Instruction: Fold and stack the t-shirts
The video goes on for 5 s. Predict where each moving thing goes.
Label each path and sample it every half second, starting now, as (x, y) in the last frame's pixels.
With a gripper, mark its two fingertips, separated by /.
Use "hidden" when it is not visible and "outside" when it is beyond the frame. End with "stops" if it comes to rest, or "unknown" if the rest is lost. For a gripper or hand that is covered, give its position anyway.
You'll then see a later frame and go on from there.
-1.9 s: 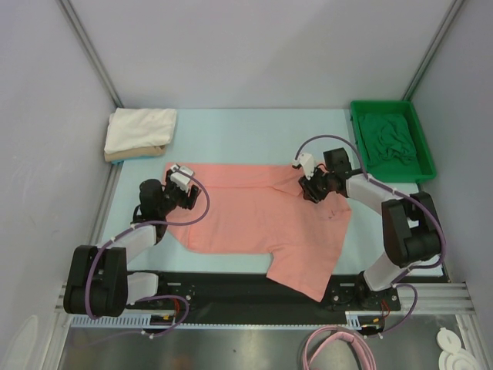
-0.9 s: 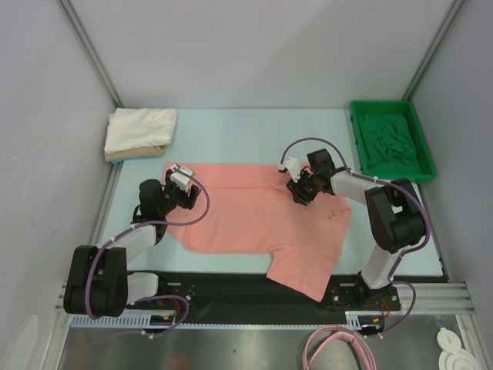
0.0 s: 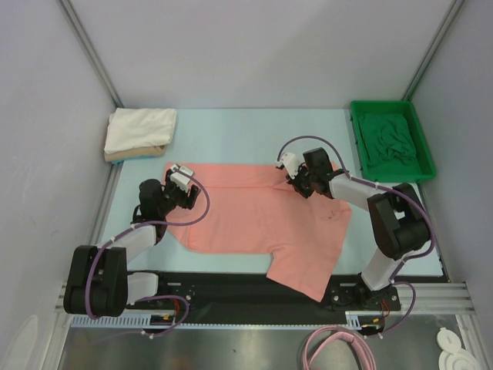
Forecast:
robot's left gripper: (186, 180)/(200, 189) (186, 180)/(200, 189) (187, 174)/(200, 182) (184, 167)/(196, 171) (186, 162)/(198, 164) (186, 160)/(198, 163) (172, 141)/(191, 151) (154, 169)/(174, 176) (158, 170)/(172, 175) (159, 168)/(171, 172) (163, 170)/(169, 172)
robot's right gripper: (296, 189)/(296, 189) (285, 200)/(286, 198) (311, 185)/(316, 179) (328, 175)/(333, 171) (329, 163)/(334, 160) (331, 162)/(337, 159) (345, 145)/(354, 139) (345, 171)/(355, 164) (340, 162)/(349, 157) (333, 161)/(341, 157) (335, 165)/(335, 165)

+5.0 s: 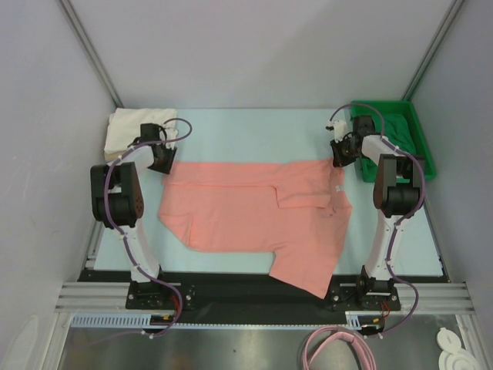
salmon pink t-shirt: (263, 217) (263, 217) (264, 211) (264, 207) stops
robot's left gripper: (162, 170)/(169, 172) (167, 171)/(167, 171) (168, 165)/(168, 165) (171, 158)/(171, 158) (169, 157)/(183, 163) (190, 188)/(201, 195) (198, 196)/(206, 203) (198, 199)/(206, 205) (197, 198)/(205, 204) (192, 201)/(201, 206) (183, 213)/(192, 219)
robot's right gripper: (335, 165)/(335, 165) (335, 165)/(335, 165) (334, 159)/(334, 159) (333, 154)/(333, 154) (338, 161)/(347, 156) (339, 219)/(344, 208) (335, 256)/(335, 241) (327, 273)/(323, 259) (328, 273)/(325, 261) (327, 265)/(327, 265) (328, 256)/(328, 256)

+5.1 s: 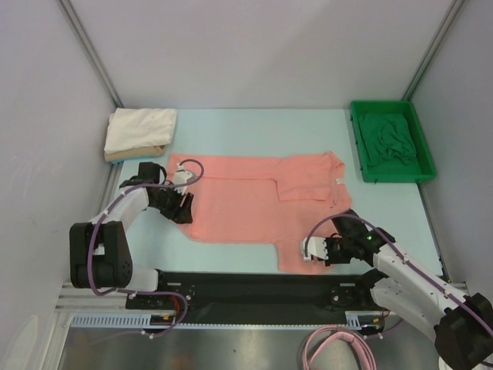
salmon pink t-shirt: (264, 206) (264, 205) (264, 205) (263, 201) (262, 197) (259, 191) (257, 184) stops
robot's left gripper: (182, 214)/(192, 221) (187, 214)/(195, 219) (191, 212)/(191, 212) (173, 204)/(173, 204) (160, 212)/(160, 212) (162, 208)/(162, 208) (165, 179)/(165, 179) (159, 164)/(171, 169) (169, 190)/(178, 193) (171, 193)/(179, 196) (171, 194)/(178, 197)
robot's right gripper: (327, 256)/(327, 256) (327, 254)/(327, 254) (327, 252)/(327, 252) (333, 237)/(333, 237) (333, 229)/(333, 229) (331, 205)/(331, 205) (328, 176)/(328, 176) (325, 175)/(333, 165) (306, 192)/(311, 183) (305, 193)/(311, 183) (312, 189)/(318, 178)

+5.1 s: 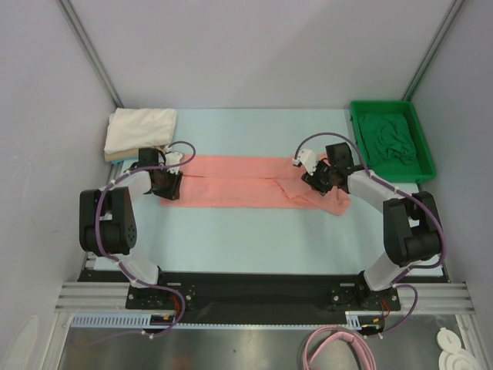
robot's left gripper: (171, 194)/(178, 197) (171, 194)/(178, 196) (169, 194)/(178, 197) (158, 202)/(173, 207) (161, 206)/(174, 210) (161, 204)/(173, 208) (161, 204)/(172, 207) (161, 204)/(172, 207) (156, 203)/(168, 206) (150, 197)/(162, 201) (145, 200)/(158, 204)
robot's right gripper: (313, 187)/(318, 179) (314, 169)/(314, 168) (329, 149)/(341, 139) (344, 208)/(352, 199) (341, 214)/(346, 207) (339, 216)/(343, 210) (339, 213)/(342, 208) (334, 213)/(334, 210) (341, 210)/(342, 210) (345, 207)/(345, 207) (350, 213)/(352, 209)

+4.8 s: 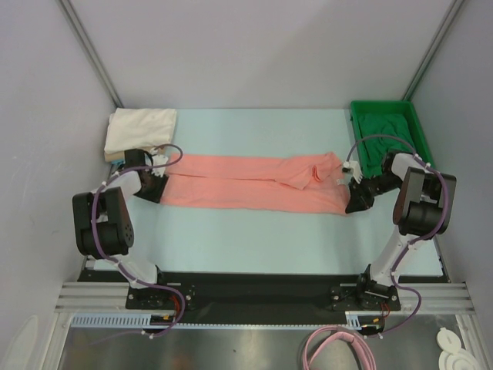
robot's left gripper: (147, 196)/(159, 200) (160, 192)/(171, 196) (189, 190)/(198, 193) (194, 198)/(201, 201) (194, 196)/(202, 199) (194, 195)/(202, 199) (194, 195)/(202, 199) (194, 195)/(202, 199) (181, 185)/(194, 191) (181, 191)/(192, 196) (184, 196)/(195, 200)
robot's right gripper: (346, 211)/(347, 210) (345, 202)/(349, 195) (322, 189)/(325, 184) (308, 187)/(311, 183) (310, 169)/(314, 165) (314, 150)/(320, 144) (311, 185)/(316, 180) (300, 179)/(304, 174) (316, 156)/(322, 150) (313, 185)/(318, 179) (295, 175)/(300, 170)

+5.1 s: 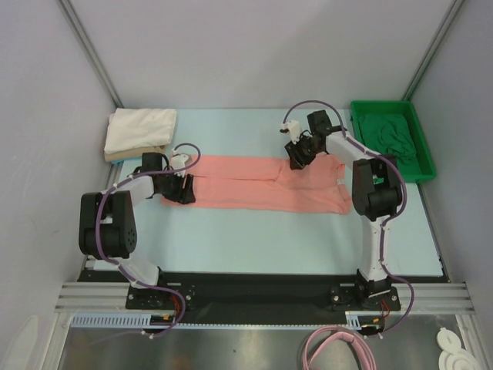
robot's left gripper: (184, 196)/(195, 200) (176, 188)/(192, 196) (167, 196)/(175, 206) (169, 198)/(175, 208) (172, 202)/(172, 202) (179, 214)/(179, 214) (178, 214)/(178, 214) (175, 222)/(175, 222) (178, 234)/(178, 234) (194, 251)/(194, 251) (205, 249)/(205, 259)
robot's right gripper: (291, 169)/(296, 163) (296, 172)/(302, 166) (311, 170)/(319, 162) (317, 173)/(326, 167) (323, 181)/(331, 175) (325, 185)/(336, 180) (332, 170)/(343, 165) (334, 164)/(334, 164) (322, 144)/(322, 144) (310, 133)/(310, 133) (308, 122)/(318, 118)

